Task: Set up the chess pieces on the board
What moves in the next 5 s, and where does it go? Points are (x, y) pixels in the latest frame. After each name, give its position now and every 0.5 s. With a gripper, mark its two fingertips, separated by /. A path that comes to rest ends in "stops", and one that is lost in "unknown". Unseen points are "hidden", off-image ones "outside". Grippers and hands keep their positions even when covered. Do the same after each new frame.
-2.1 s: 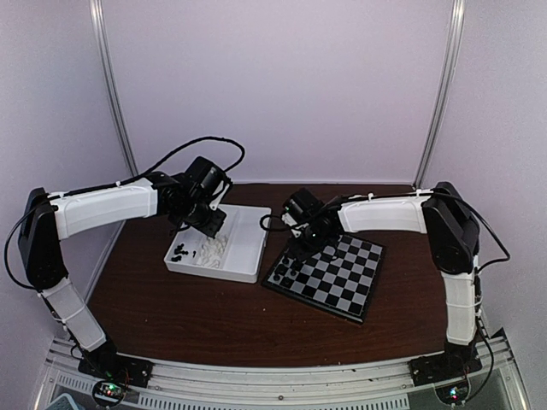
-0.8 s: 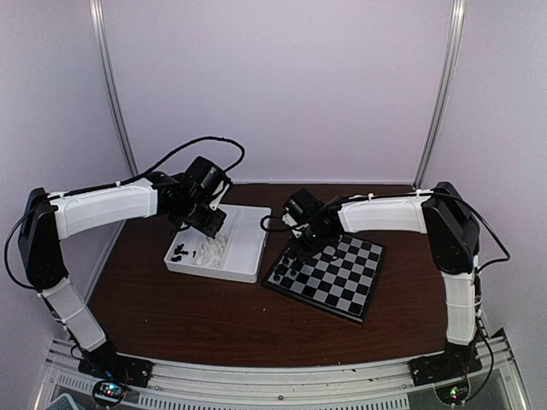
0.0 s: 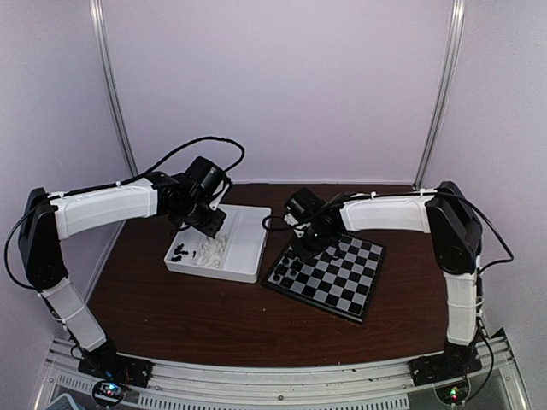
black chess pawn: (194, 254) (194, 254) (194, 254) (194, 254) (194, 254) (199, 249) (226, 228) hidden hidden (314, 287) (314, 287)
left gripper: (209, 237)/(216, 235) (192, 248)/(199, 246) (191, 250)/(198, 248) (190, 252)/(197, 250) (190, 254)/(197, 252) (197, 249)/(201, 248) (236, 238)/(241, 236) (305, 283)/(309, 281) (309, 289)/(315, 287) (307, 287)/(316, 283) (298, 267)/(308, 263)
right gripper: (298, 255)/(306, 260) (310, 236)/(318, 241) (310, 236)/(318, 241) (310, 237)/(318, 242) (310, 237)/(318, 243) (312, 238)/(320, 243) (328, 238)/(335, 243) (368, 236)/(375, 240) (371, 255)/(377, 260) (367, 271)/(373, 277) (348, 283)/(357, 291)

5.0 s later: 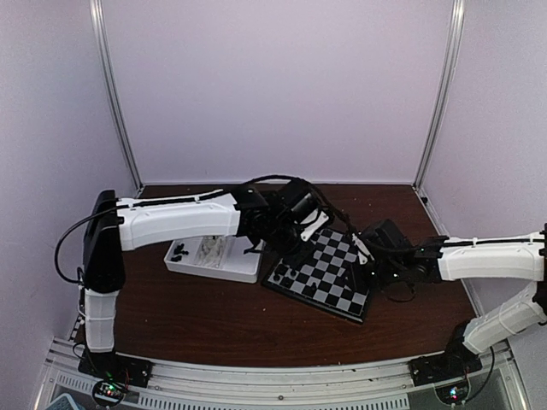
black chess pawn: (314, 287) (314, 287) (314, 287) (314, 287) (314, 287) (315, 264) (311, 256) (306, 249) stops
left gripper: (298, 267)/(308, 263) (235, 237)/(246, 230) (206, 231)/(215, 223) (203, 231)/(211, 224) (201, 233)/(210, 225) (198, 232)/(207, 225) stops
right gripper: (348, 283)/(356, 291) (322, 285)/(330, 292) (315, 285)/(323, 292) (311, 286)/(319, 293) (312, 288)/(316, 291) (314, 264)/(318, 267) (308, 256)/(313, 258) (303, 249)/(308, 251) stops

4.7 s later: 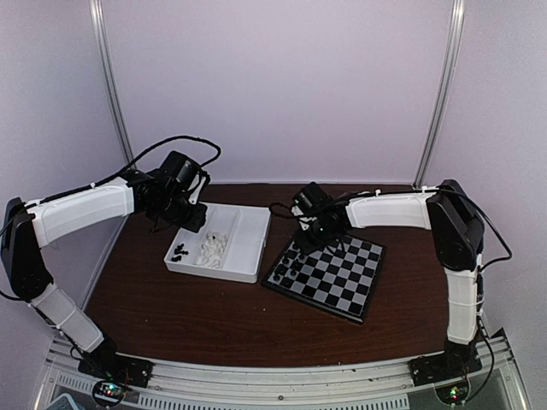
black chess pawn: (179, 248) (179, 248) (179, 248) (179, 248) (179, 248) (179, 248) (179, 248) (179, 248) (180, 248) (188, 246) (196, 247)
black chess pawn: (184, 253) (184, 253) (184, 253) (184, 253) (184, 253) (184, 253) (183, 253) (182, 254) (183, 254) (190, 252) (194, 249)
left gripper: (196, 233)/(204, 225) (195, 232)/(203, 225) (188, 236)/(196, 228) (178, 243)/(187, 234) (180, 246)/(188, 238) (178, 250)/(187, 245) (179, 251)/(186, 247) (179, 251)/(184, 248) (180, 250)/(184, 247) (187, 246)/(191, 244) (199, 243)/(204, 239)
right gripper: (304, 250)/(309, 253) (303, 250)/(309, 253) (308, 242)/(315, 246) (317, 229)/(325, 234) (317, 233)/(325, 238) (317, 234)/(325, 240) (317, 235)/(325, 240) (317, 235)/(325, 241) (317, 236)/(325, 241) stops

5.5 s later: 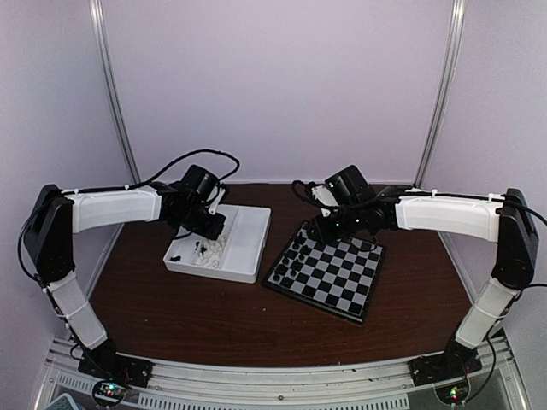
black chess pawn: (203, 249) (203, 249) (203, 250) hidden hidden hidden hidden (220, 219) stops
left gripper: (213, 241)/(220, 233) (202, 251)/(210, 245) (202, 253)/(210, 248) (203, 254)/(211, 249) (203, 253)/(211, 249) (204, 251)/(211, 249) (203, 249)/(211, 246) (205, 240)/(214, 238) (214, 222)/(222, 221) (216, 219)/(225, 217) (218, 219)/(225, 217)

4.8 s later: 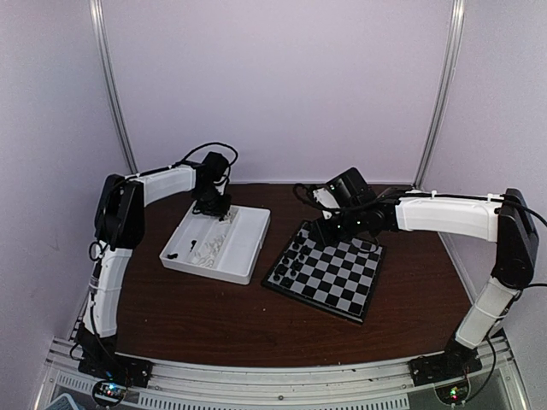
black chess pawn: (220, 219) (220, 219) (219, 219) (216, 221) (237, 228) (247, 244) (252, 245) (254, 244) (254, 244) (255, 244) (261, 240)
left gripper: (218, 219)/(226, 216) (218, 220)/(225, 218) (218, 222)/(222, 220) (215, 223)/(219, 221) (235, 230)/(239, 227) (246, 248)/(248, 244) (251, 248)/(252, 244) (252, 247)/(254, 243) (253, 247)/(254, 243) (253, 247)/(255, 243) (250, 245)/(252, 239)
right gripper: (314, 240)/(322, 245) (314, 239)/(323, 245) (315, 239)/(323, 244) (314, 239)/(323, 244) (302, 236)/(309, 241) (269, 237)/(275, 242) (256, 237)/(262, 243) (251, 238)/(258, 244) (251, 238)/(257, 244) (251, 239)/(256, 244) (258, 237)/(261, 240)

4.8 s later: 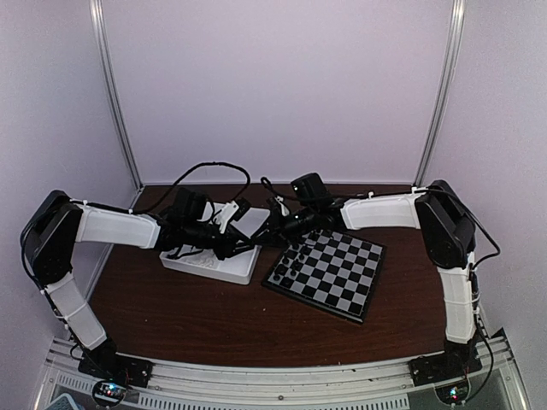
black chess pawn: (255, 243) (270, 234) (292, 227) (314, 236) (321, 241) (317, 243) (314, 244) stops
left gripper: (253, 249)/(254, 242) (246, 239)/(248, 234) (232, 235)/(235, 228) (199, 240)/(203, 228) (184, 242)/(189, 228) (182, 241)/(187, 227) (181, 241)/(186, 226) (182, 240)/(187, 226) (182, 240)/(187, 226) (175, 244)/(180, 235) (172, 252)/(180, 246)
right gripper: (251, 241)/(255, 244) (268, 231)/(271, 234) (291, 223)/(294, 226) (312, 234)/(316, 236) (319, 241)/(323, 243) (314, 243)/(318, 246) (311, 243)/(316, 246) (311, 241)/(316, 245) (310, 240)/(316, 243) (318, 226)/(326, 231) (321, 228)/(328, 234)

